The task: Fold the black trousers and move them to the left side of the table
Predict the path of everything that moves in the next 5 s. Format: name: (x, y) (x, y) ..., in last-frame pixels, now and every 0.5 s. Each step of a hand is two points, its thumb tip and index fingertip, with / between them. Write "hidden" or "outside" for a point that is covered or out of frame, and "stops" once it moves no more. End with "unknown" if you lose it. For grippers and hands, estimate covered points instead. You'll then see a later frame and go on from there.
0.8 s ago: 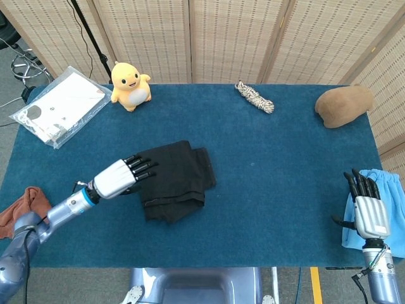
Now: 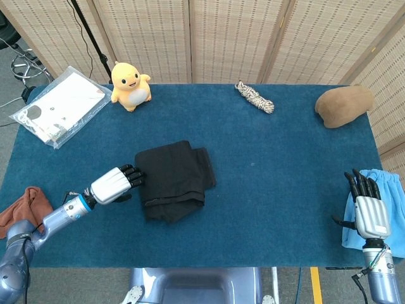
black trousers: (175, 180) (175, 180) (175, 180) (175, 180) (175, 180) (176, 179) (174, 180) (148, 172) (99, 171) (73, 184) (78, 193)
left robot hand: (132, 196)/(144, 182) (142, 198)/(156, 184) (139, 202)/(152, 185) (141, 200)/(160, 179) (147, 198)/(170, 176) (153, 194)/(170, 178) (162, 188)/(169, 181) (139, 179)/(146, 172) (93, 176)/(100, 167) (65, 193)/(77, 177) (66, 214)/(86, 183)
right robot hand: (332, 216)/(345, 172) (333, 215)/(346, 172) (333, 215)/(347, 171) (333, 215)/(347, 171) (333, 215)/(347, 171) (332, 215)/(346, 171) (331, 215)/(346, 171) (330, 216)/(344, 172) (327, 217)/(341, 173) (325, 219)/(337, 174) (323, 220)/(334, 175)

